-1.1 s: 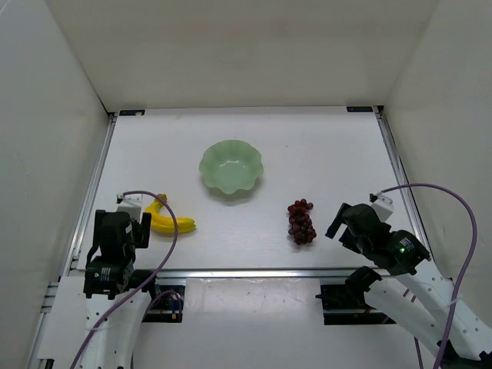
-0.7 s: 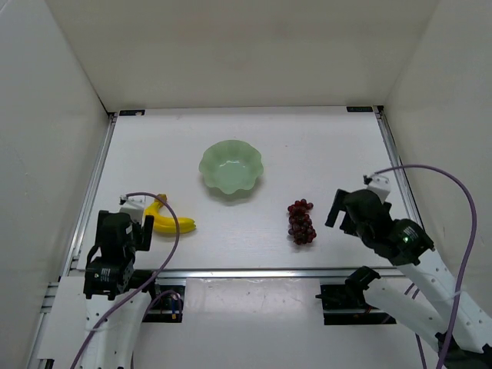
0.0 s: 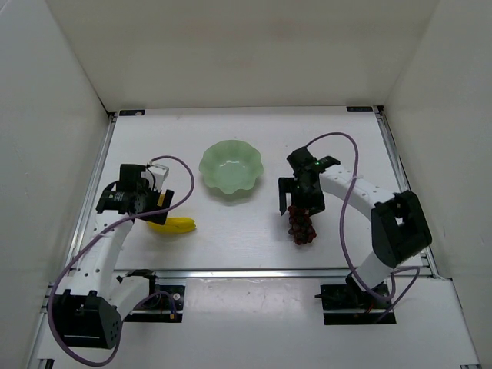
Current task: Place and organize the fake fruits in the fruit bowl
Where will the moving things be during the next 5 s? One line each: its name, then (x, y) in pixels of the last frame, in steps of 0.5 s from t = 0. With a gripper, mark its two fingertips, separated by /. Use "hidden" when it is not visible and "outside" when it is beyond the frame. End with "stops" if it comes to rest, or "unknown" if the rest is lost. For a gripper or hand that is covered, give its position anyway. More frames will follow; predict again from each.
yellow banana bunch: (168, 218) (168, 218) (168, 218) (168, 218) (168, 217) (174, 198) (200, 133) (236, 156) (244, 151) stops
dark red grape bunch: (301, 222) (291, 209) (252, 157) (235, 160) (229, 171) stops
robot's left gripper: (137, 209)/(163, 217) (135, 209)/(160, 219) (139, 208)/(160, 224) (155, 206)/(165, 230) (163, 214)/(163, 239) (167, 200)/(170, 213) (214, 137)/(221, 149) (236, 152)/(246, 172) (217, 136)/(231, 159) (137, 154)/(163, 167) (72, 199)/(101, 189)
robot's right gripper: (283, 213)/(308, 214) (291, 217)/(297, 218) (243, 136)/(250, 137) (220, 160)/(242, 163) (244, 144)/(269, 145) (267, 148)/(294, 150) (285, 161)/(312, 165) (312, 166)/(339, 174) (312, 169)/(339, 177) (307, 173)/(334, 181) (333, 188)/(360, 200)

